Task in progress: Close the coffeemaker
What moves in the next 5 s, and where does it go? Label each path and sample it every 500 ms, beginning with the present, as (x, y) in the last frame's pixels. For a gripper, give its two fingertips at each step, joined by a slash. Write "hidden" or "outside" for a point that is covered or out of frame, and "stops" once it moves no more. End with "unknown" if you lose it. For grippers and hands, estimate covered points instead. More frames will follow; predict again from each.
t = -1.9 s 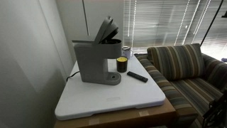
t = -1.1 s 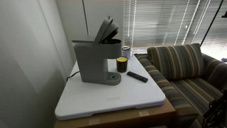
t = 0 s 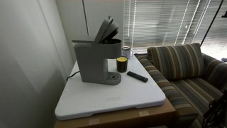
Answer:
gripper: outside outside (164, 6)/(134, 7) (131, 9)/(104, 6) (129, 7)/(102, 4) (124, 12)/(99, 10) (113, 13)/(90, 11) (103, 14)/(91, 13) (103, 14)/(102, 14) (113, 15)/(113, 15) (112, 10)/(112, 10)

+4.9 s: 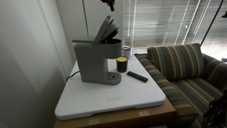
gray coffeemaker lid: (107, 30) (107, 30) (107, 30) (108, 31) (108, 35) (109, 36) stops
gripper: (113, 11)/(113, 11) (109, 11)/(109, 11) (110, 16)/(110, 16) (114, 18)/(114, 18) (119, 24)/(119, 24) (123, 32)/(123, 32) (121, 28)/(121, 28) (117, 28)/(117, 28) (118, 34)/(118, 34) (118, 31)/(117, 31) (119, 28)/(119, 28)

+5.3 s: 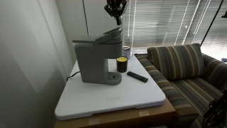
gripper: (119, 25)/(119, 25) (120, 24)/(120, 24) (123, 29)/(123, 29) (124, 31)/(124, 31) (124, 31)/(124, 31) (124, 29)/(124, 29) (123, 29)/(123, 29) (122, 28)/(122, 28) (121, 26)/(121, 26) (120, 25)/(120, 25) (122, 29)/(122, 29)

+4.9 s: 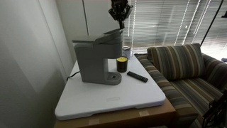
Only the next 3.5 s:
gripper: (122, 29)/(122, 29) (123, 30)/(122, 30) (123, 33)/(123, 33) (124, 38)/(124, 38) (123, 35)/(123, 35) (119, 16)/(119, 16) (117, 5)/(117, 5) outside

